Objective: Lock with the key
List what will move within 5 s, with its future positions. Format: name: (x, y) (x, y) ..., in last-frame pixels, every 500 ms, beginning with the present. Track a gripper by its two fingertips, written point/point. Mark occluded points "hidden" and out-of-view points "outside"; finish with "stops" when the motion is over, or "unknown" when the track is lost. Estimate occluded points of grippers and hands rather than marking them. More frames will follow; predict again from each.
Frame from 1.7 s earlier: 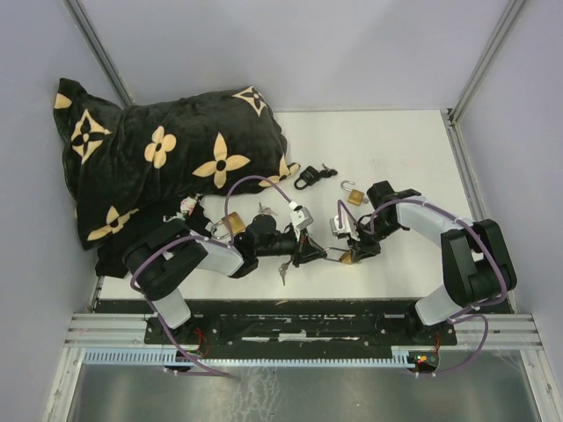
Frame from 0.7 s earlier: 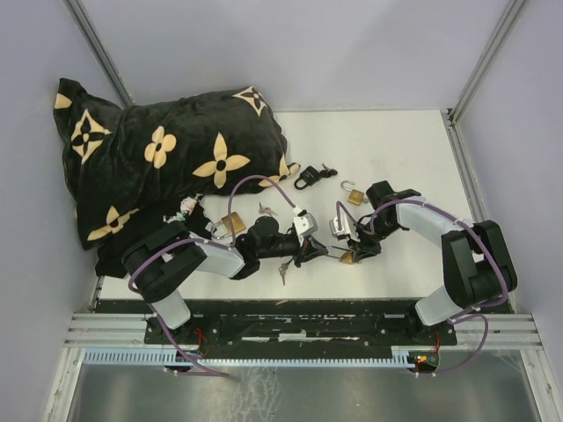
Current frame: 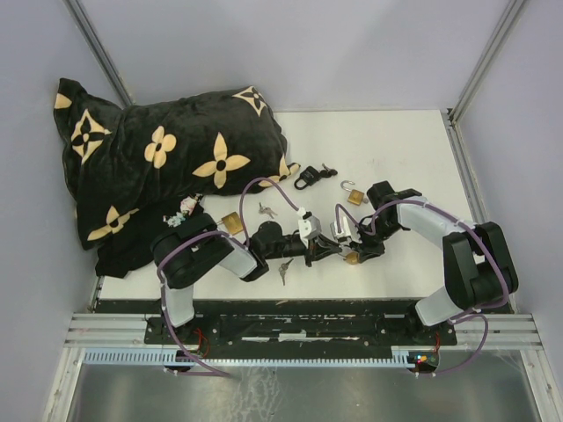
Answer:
large brass padlock: (347, 256) (349, 256) (352, 256) (356, 257) (358, 258) (357, 258) (345, 257) (340, 252) (336, 245) (333, 238) (333, 240)
small bunch of silver keys: hidden hidden hidden hidden hidden hidden (362, 260) (360, 257) (357, 253) stops
robot's left gripper: (342, 252)/(342, 252) (344, 251)/(344, 251) (346, 250)/(346, 250) (350, 253)/(350, 253) (356, 254)/(356, 254) (352, 257)/(352, 258) (324, 267)/(333, 282) (302, 254)/(315, 274) (299, 229)/(309, 243) (307, 228)/(316, 237) (333, 237)/(335, 240)
robot's right gripper: (358, 260)/(356, 256) (360, 261)/(359, 257) (362, 261)/(361, 257) (366, 262)/(366, 258) (370, 263)/(369, 259) (369, 263)/(369, 258) (355, 263)/(355, 259) (354, 255)/(353, 251) (350, 247)/(349, 243) (345, 242)/(344, 238) (344, 245)/(343, 242)

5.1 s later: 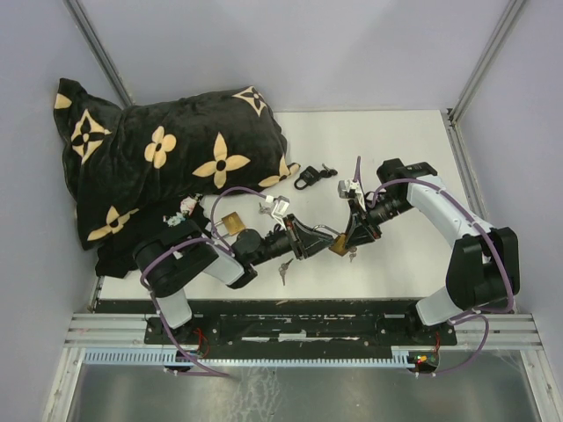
large brass padlock: (333, 240) (328, 234) (322, 224) (322, 224) (321, 223) (321, 223) (320, 223) (318, 223) (305, 211) (284, 200) (319, 214)
small bunch of silver keys: (353, 253) hidden (343, 240) (343, 240) (342, 235) (342, 233) (341, 233) (340, 235) (336, 232) (341, 231) (372, 228)
robot's left gripper: (333, 237)/(335, 240) (326, 230)/(327, 231) (319, 221)/(319, 221) (318, 221)/(318, 221) (318, 220)/(318, 220) (317, 218)/(317, 219) (317, 219)/(317, 219) (315, 218)/(315, 218) (302, 209)/(303, 210) (277, 196)/(277, 197) (310, 210)/(310, 210)
robot's right gripper: (344, 245)/(343, 242) (343, 249)/(339, 233) (342, 238)/(338, 226) (342, 235)/(338, 227) (342, 236)/(337, 224) (341, 235)/(337, 225) (340, 232)/(337, 226) (338, 226)/(338, 226) (336, 225)/(336, 225) (341, 226)/(341, 226) (376, 222)/(376, 222)

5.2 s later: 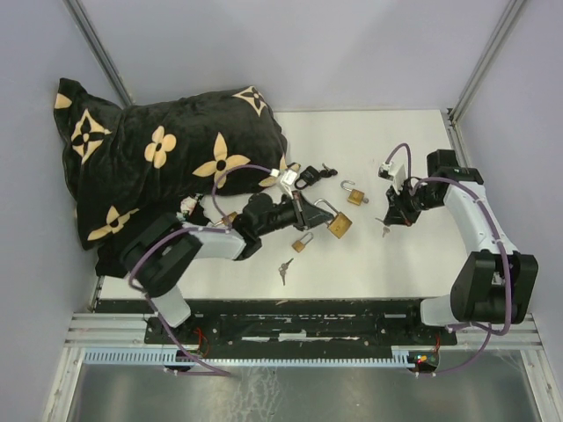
large brass padlock: (334, 220) (367, 246) (372, 250) stops
small bunch of silver keys: (384, 227) (398, 234) (397, 244) (396, 251) stops
robot's left gripper: (332, 216)/(332, 216) (370, 244)/(370, 244) (363, 238)/(374, 239) (328, 211)/(351, 222) (292, 215)/(314, 229) (265, 227)/(287, 237) (261, 231)/(284, 239) (256, 234)/(277, 239) stops
robot's right gripper: (385, 222)/(385, 222) (401, 231)/(401, 231) (400, 239)/(403, 238) (409, 219)/(417, 213) (398, 211)/(418, 195) (386, 217)/(398, 197) (377, 203)/(390, 184) (358, 192)/(369, 179) (357, 199)/(367, 189) (356, 202)/(363, 194) (354, 206)/(361, 198)

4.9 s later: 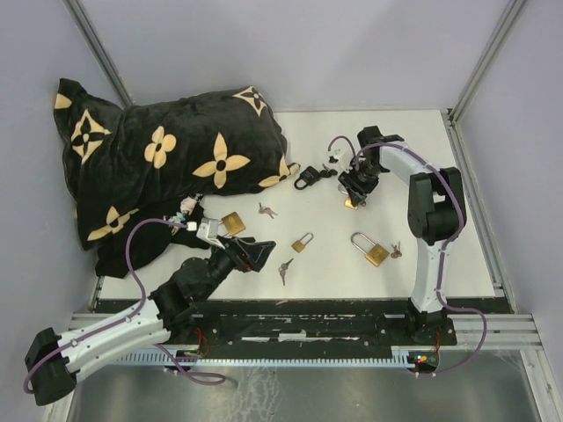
medium brass padlock: (350, 198) (347, 204) (340, 207) (338, 208) (336, 210) (335, 211) (335, 211) (335, 212) (334, 207) (331, 204) (327, 207)
robot's left gripper: (254, 238)/(273, 241) (256, 240)/(275, 242) (258, 241)/(277, 243) (261, 240)/(283, 246) (291, 211)/(308, 221) (308, 205)/(317, 206) (320, 204)/(325, 203) (328, 207)/(328, 207) (328, 202)/(328, 202) (322, 201)/(322, 201) (313, 201)/(313, 201)
robot's right gripper: (355, 205)/(361, 197) (354, 209)/(358, 202) (348, 209)/(348, 209) (347, 210)/(347, 210) (345, 212)/(345, 212) (344, 213)/(344, 213) (344, 214)/(344, 214) (345, 215)/(345, 214) (350, 205)/(356, 191) (346, 213)/(353, 185) (344, 215)/(350, 188)

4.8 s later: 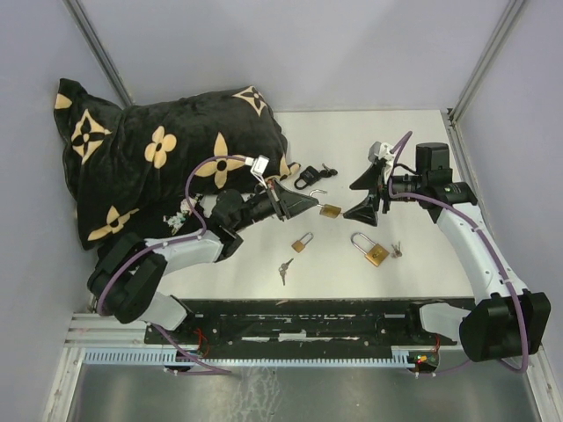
medium brass padlock: (326, 207) (328, 207) (330, 208) (331, 208) (332, 208) (332, 208) (332, 210) (333, 214) (336, 224) (339, 233) (341, 240)
robot's left gripper: (317, 199)/(317, 199) (316, 205)/(316, 205) (320, 203)/(320, 203) (321, 202)/(321, 202) (321, 202)/(321, 202) (321, 201)/(321, 201) (321, 201)/(321, 201) (303, 201)/(307, 205) (256, 204)/(271, 227) (280, 214)/(294, 246) (307, 223)/(317, 260)
robot's right gripper: (344, 214)/(350, 187) (344, 219)/(347, 190) (336, 231)/(334, 204) (331, 220)/(331, 206) (331, 228)/(330, 199) (331, 221)/(330, 207) (330, 216)/(330, 211) (332, 221)/(332, 216) (339, 235)/(338, 229) (343, 244)/(341, 238) (345, 248)/(342, 242)

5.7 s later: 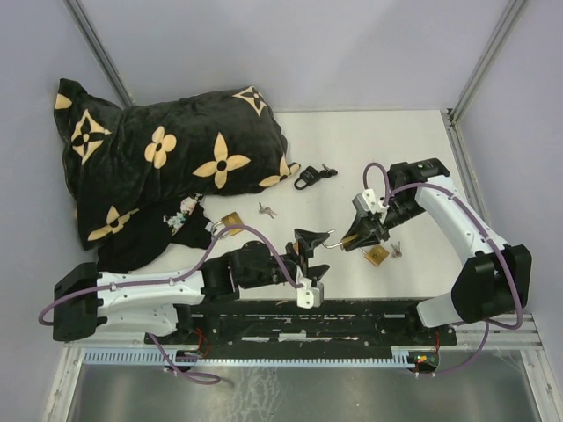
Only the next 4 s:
robot's left gripper: (329, 235)/(329, 264) (331, 235)/(331, 255) (332, 244)/(333, 249) (333, 247)/(333, 249) (334, 249)/(335, 251) (338, 250)/(339, 252) (339, 245)/(339, 246) stops

